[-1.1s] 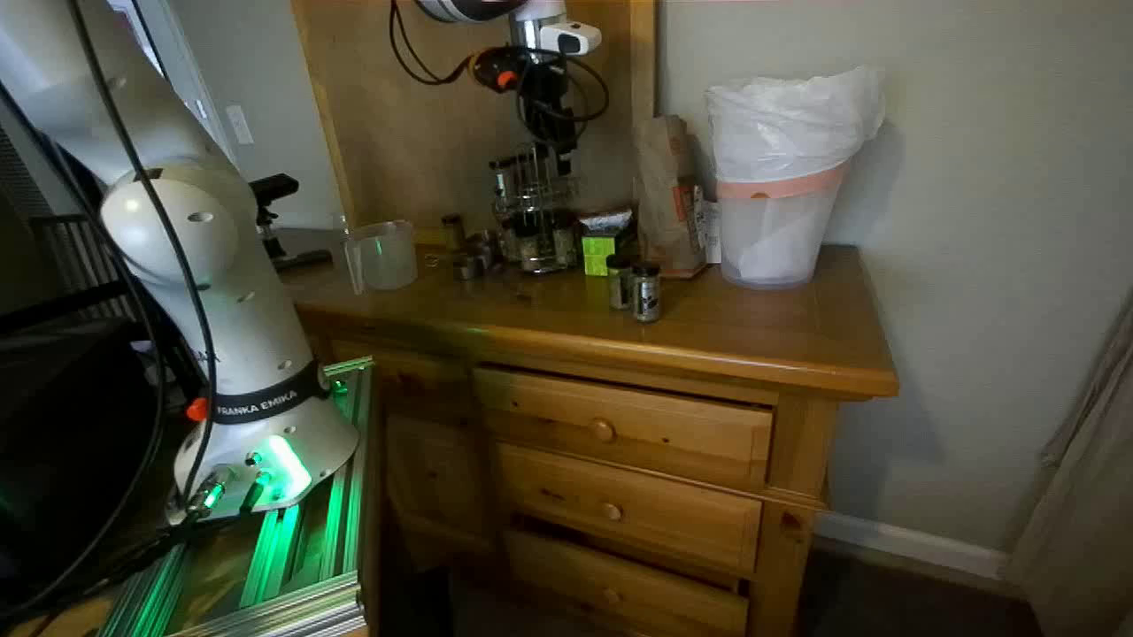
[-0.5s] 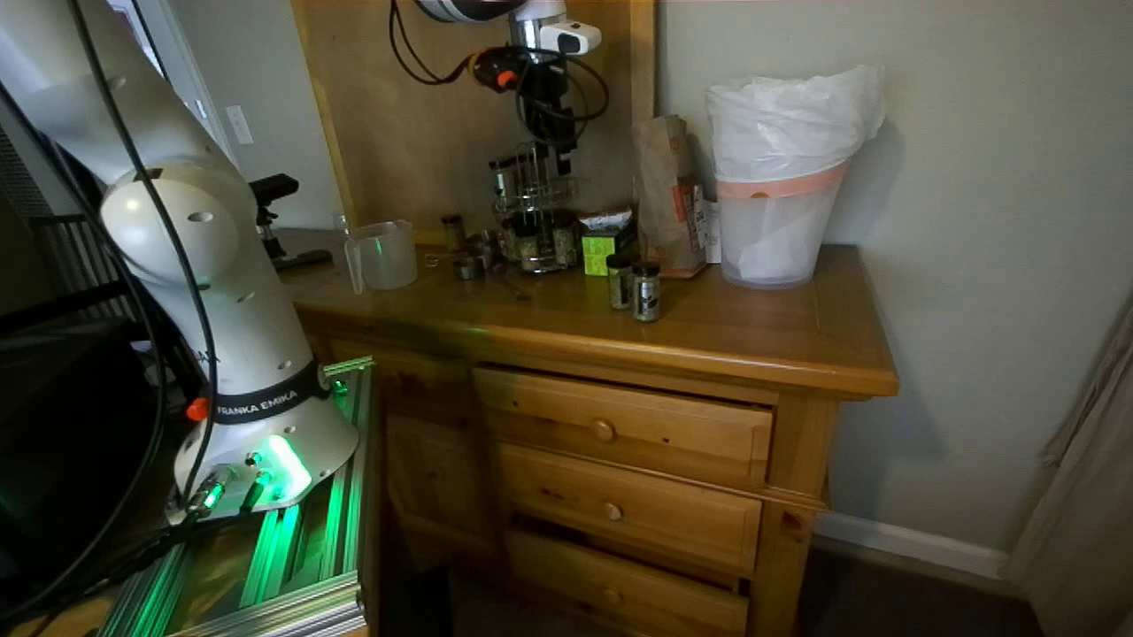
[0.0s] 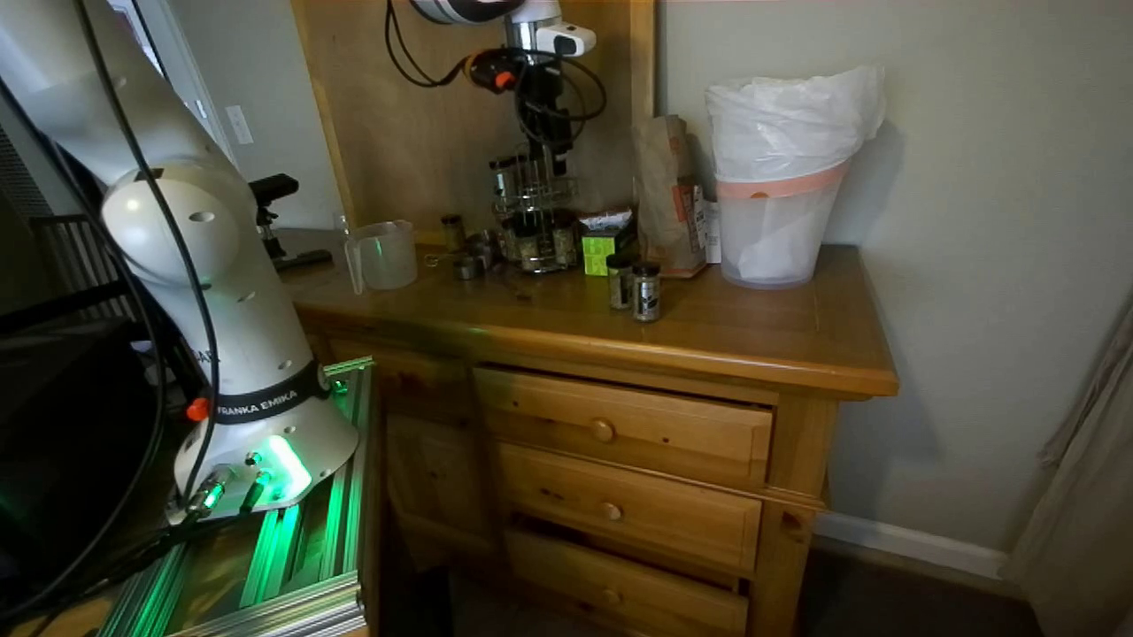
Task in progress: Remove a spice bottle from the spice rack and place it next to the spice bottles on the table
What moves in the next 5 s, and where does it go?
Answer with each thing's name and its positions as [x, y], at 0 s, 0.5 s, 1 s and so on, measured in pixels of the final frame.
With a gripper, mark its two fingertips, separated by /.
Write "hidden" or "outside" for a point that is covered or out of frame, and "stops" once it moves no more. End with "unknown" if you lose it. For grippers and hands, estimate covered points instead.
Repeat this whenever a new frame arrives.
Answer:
gripper: [561, 174]/[540, 161] [534, 172]/[506, 162] [522, 161]/[493, 157] [511, 156]/[480, 152] [507, 162]/[475, 159] [501, 164]/[466, 160] [509, 168]/[474, 164] [514, 179]/[479, 175] [519, 177]/[484, 175] [517, 178]/[494, 178] [511, 168]/[492, 170]

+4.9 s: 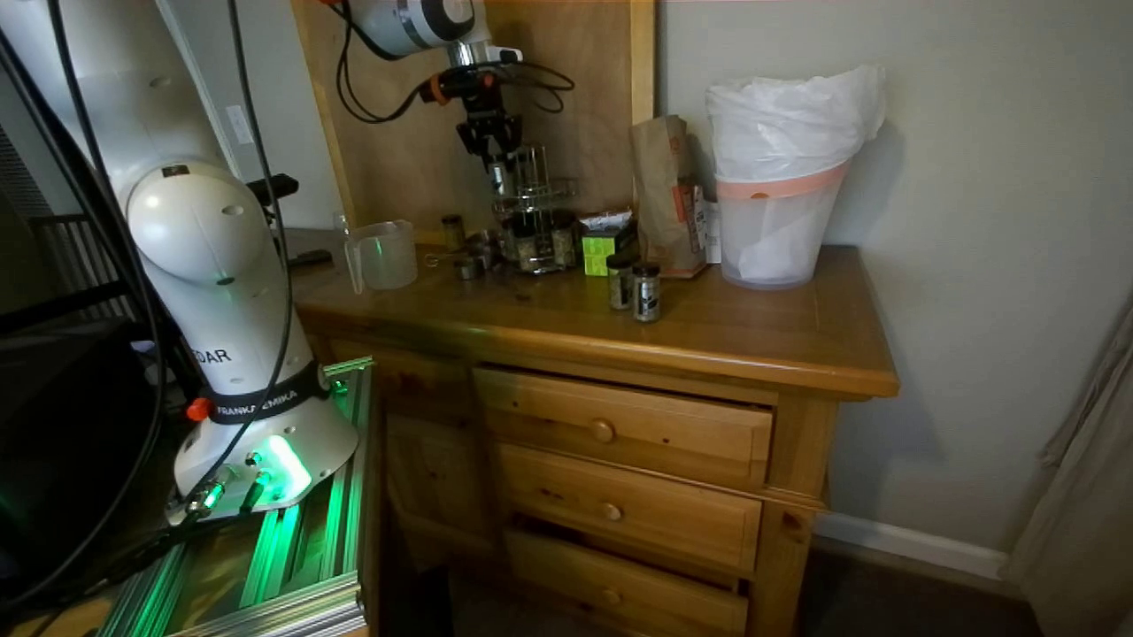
silver spice bottle: [499, 177] [502, 149] [522, 126] [537, 136] [552, 146] [562, 199] [558, 227] [567, 241] [579, 253] [590, 262] [600, 269]
gripper: [511, 171]/[493, 173] [514, 140]/[496, 144] [534, 116]/[518, 121] [536, 121]/[521, 125] [555, 132]/[541, 134] [573, 191]/[560, 190] [564, 221]/[552, 219] [576, 242]/[559, 239] [593, 248]/[573, 246] [612, 256]/[592, 253] [615, 265]/[595, 262]

